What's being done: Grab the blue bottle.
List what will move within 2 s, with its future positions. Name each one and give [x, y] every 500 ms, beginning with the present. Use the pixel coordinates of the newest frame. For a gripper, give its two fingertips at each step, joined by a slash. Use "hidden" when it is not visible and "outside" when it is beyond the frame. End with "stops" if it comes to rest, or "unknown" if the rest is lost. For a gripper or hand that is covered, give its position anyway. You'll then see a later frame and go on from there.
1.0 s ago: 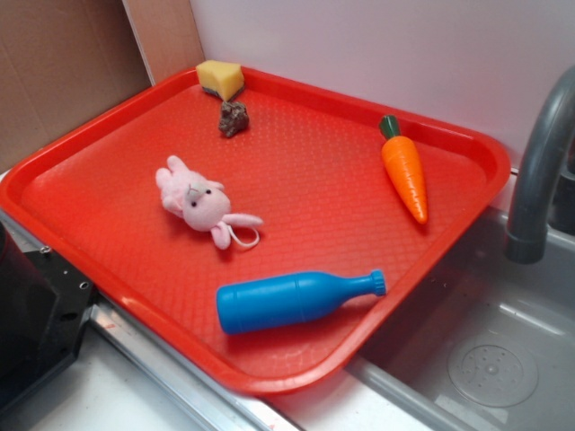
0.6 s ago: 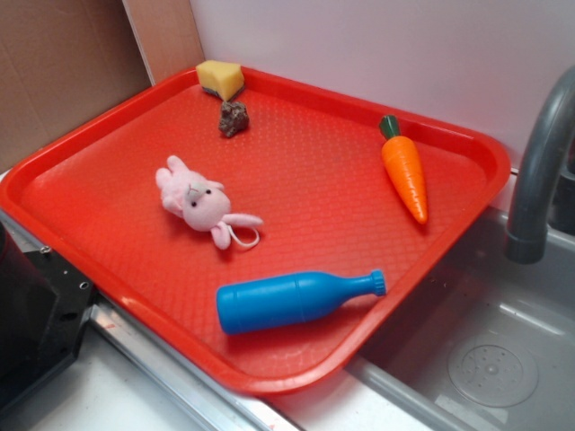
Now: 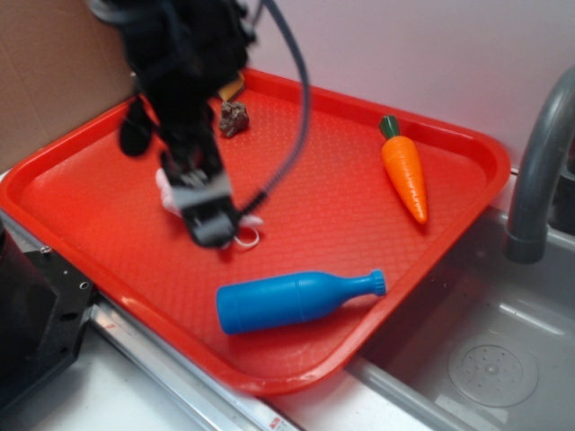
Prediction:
blue plastic bottle: [293, 301] [293, 298] [294, 285] [231, 196] [101, 53]
robot's right gripper: [200, 156]/[216, 218] [281, 251]/[292, 315] [285, 290]/[292, 347] [239, 238]/[250, 281] [100, 91]/[133, 115]

